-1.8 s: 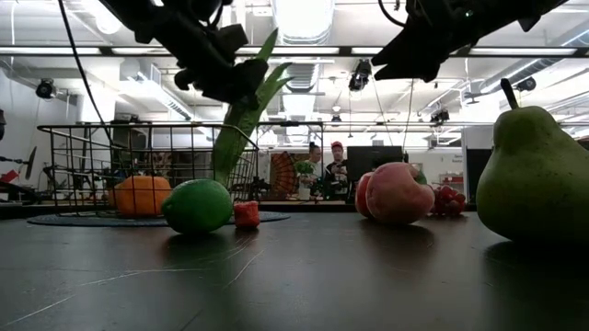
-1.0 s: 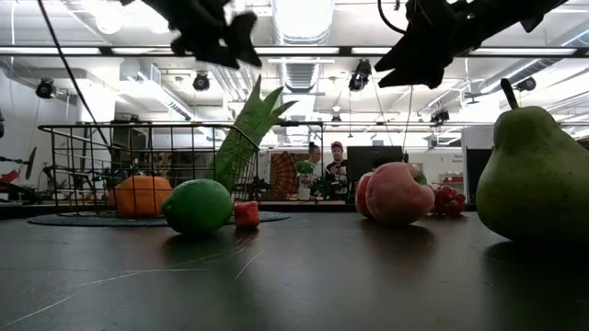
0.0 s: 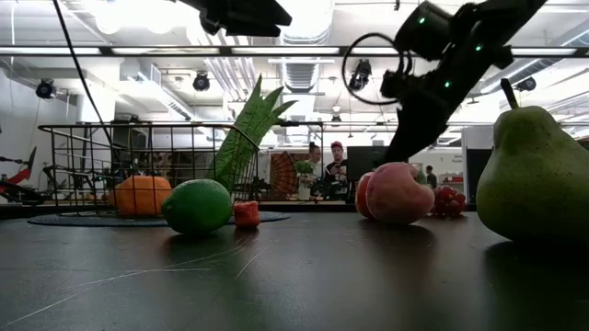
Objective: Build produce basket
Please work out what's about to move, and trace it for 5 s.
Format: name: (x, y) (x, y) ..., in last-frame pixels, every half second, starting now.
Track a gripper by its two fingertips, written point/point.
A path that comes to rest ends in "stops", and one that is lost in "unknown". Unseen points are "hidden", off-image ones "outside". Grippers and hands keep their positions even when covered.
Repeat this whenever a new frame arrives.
red tomato: (379, 195) (373, 196) (366, 195) (334, 94) (324, 52) (325, 55) (325, 62) (293, 77) (198, 109) (176, 163) (184, 177)
left gripper: (292, 22)/(280, 34) (293, 20)/(281, 32) (292, 22)/(281, 34) (307, 18)/(296, 33) (322, 19)/(307, 36) (333, 28)/(313, 43) (339, 35)/(321, 50) (308, 54)/(290, 63) (215, 97)/(185, 93) (197, 154)/(165, 147) (205, 164)/(173, 157)
right gripper: (384, 168)/(379, 171) (383, 188)/(376, 184) (364, 187)/(370, 188) (344, 82)/(346, 93) (342, 40)/(341, 56) (341, 42)/(340, 59) (345, 42)/(342, 62) (352, 26)/(341, 59) (365, 29)/(352, 58) (361, 44)/(349, 72) (361, 44)/(349, 72)

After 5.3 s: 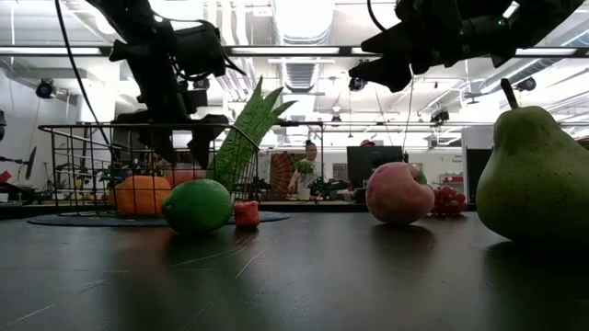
orange carrot: (246, 214) (246, 214) (246, 214) (246, 214) (246, 214) (246, 214) (246, 214) (248, 214) (250, 214) (291, 176) (288, 78)
green lime: (197, 207) (197, 207) (197, 207) (197, 207) (197, 207) (197, 207) (194, 207) (185, 206) stops
left gripper: (205, 169)/(173, 164) (222, 140)/(190, 141) (251, 82)/(224, 98) (276, 28)/(256, 58) outside outside outside outside outside outside outside
right gripper: (361, 45)/(349, 73) (361, 46)/(349, 74) (362, 50)/(350, 77) (351, 76)/(337, 96) (320, 128)/(300, 137) (289, 180)/(262, 177) (270, 213)/(243, 203) (269, 219)/(251, 208) (266, 221)/(260, 212) (308, 181)/(302, 173) (301, 87)/(304, 91)

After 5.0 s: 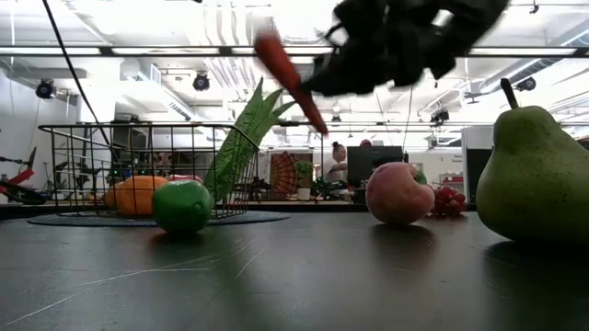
orange carrot: (288, 78) (309, 31) (312, 23) (311, 30) (230, 49) (208, 82) (212, 113) (205, 170) stops
left gripper: outside (311, 0)/(300, 0) (320, 0)/(307, 0) (313, 0)/(303, 0) (239, 21)/(230, 22) (218, 58)/(208, 60) (225, 96)/(207, 96) (234, 112)/(204, 106) (249, 63)/(218, 61) (299, 11)/(281, 10) (310, 0)/(298, 0)
right gripper: (301, 87)/(304, 91) (310, 25)/(314, 32) (311, 13)/(314, 22) (309, 19)/(312, 29) (327, 31)/(330, 44) (331, 44)/(334, 59) (331, 48)/(333, 62) (330, 48)/(333, 63) (333, 57)/(335, 71) (346, 71)/(343, 82) (396, 102)/(392, 101)

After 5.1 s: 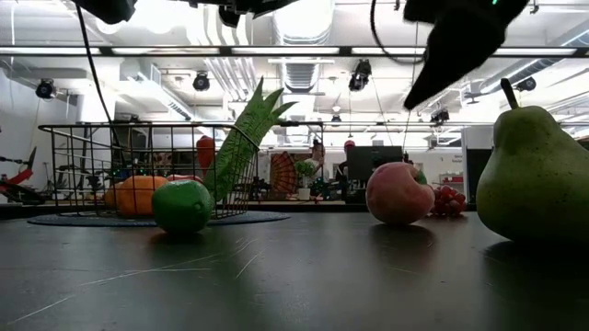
green lime: (182, 207) (182, 207) (182, 207) (182, 207) (182, 207) (182, 207) (182, 207) (171, 205) (188, 193) (225, 100) (194, 78)
left gripper: (310, 0)/(298, 0) (315, 1)/(309, 2) (311, 8)/(306, 11) (291, 22)/(285, 26) (191, 78)/(184, 81) (128, 129)/(171, 132) (157, 177)/(201, 169) (160, 208)/(207, 196) (187, 199)/(217, 188) (234, 96)/(237, 96) (200, 71)/(198, 74)
right gripper: (408, 109)/(404, 105) (398, 64)/(396, 64) (394, 35)/(395, 40) (398, 25)/(399, 29) (399, 25)/(399, 29) (399, 28)/(399, 32) (399, 28)/(399, 33) (399, 30)/(399, 35) stops

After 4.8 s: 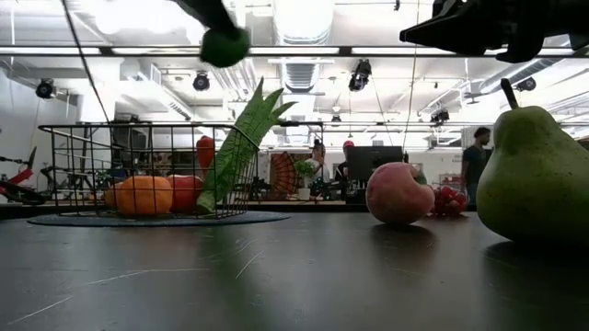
green lime: (225, 46) (148, 125) (117, 159) (111, 172) (106, 185) (101, 197) stops
left gripper: (235, 37)/(225, 41) (147, 123)/(158, 123) (122, 162)/(138, 162) (195, 125)/(200, 126) (267, 87)/(261, 90) (336, 65)/(326, 69) (366, 115)/(361, 119) (372, 116)/(367, 120) (381, 132)/(376, 131) (397, 190)/(393, 173) (401, 195)/(395, 182)
right gripper: (399, 34)/(400, 39) (399, 34)/(400, 39) (399, 34)/(400, 39) (406, 68)/(405, 70) (412, 102)/(411, 101) (428, 137)/(426, 134) (445, 146)/(442, 143) (445, 147)/(441, 144) (444, 147)/(440, 144) stops

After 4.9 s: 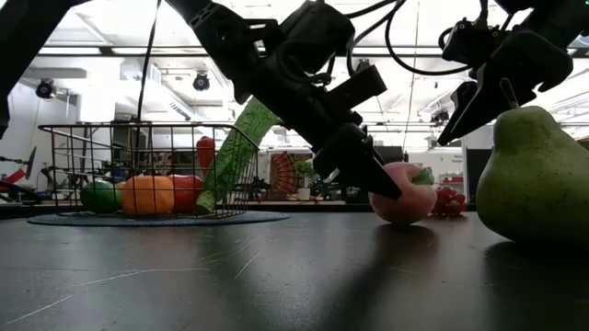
pink peach: (402, 193) (388, 144) (314, 91) (257, 88) (233, 105) (213, 124) (203, 154) (196, 188) stops
left gripper: (400, 197)/(395, 182) (390, 138)/(381, 135) (320, 77)/(301, 85) (264, 72)/(238, 83) (240, 89)/(214, 99) (220, 108)/(193, 117) (215, 128)/(187, 137) (219, 124)/(192, 136) (240, 75)/(217, 93) (219, 116)/(206, 122) (206, 149)/(200, 148)
right gripper: (441, 144)/(437, 141) (431, 123)/(427, 119) (419, 78)/(416, 75) (411, 62)/(409, 58) (405, 66)/(402, 62) (400, 70)/(398, 65) (400, 70)/(398, 65) (401, 71)/(398, 66) (401, 72)/(399, 67) (404, 77)/(401, 72) (406, 84)/(403, 79)

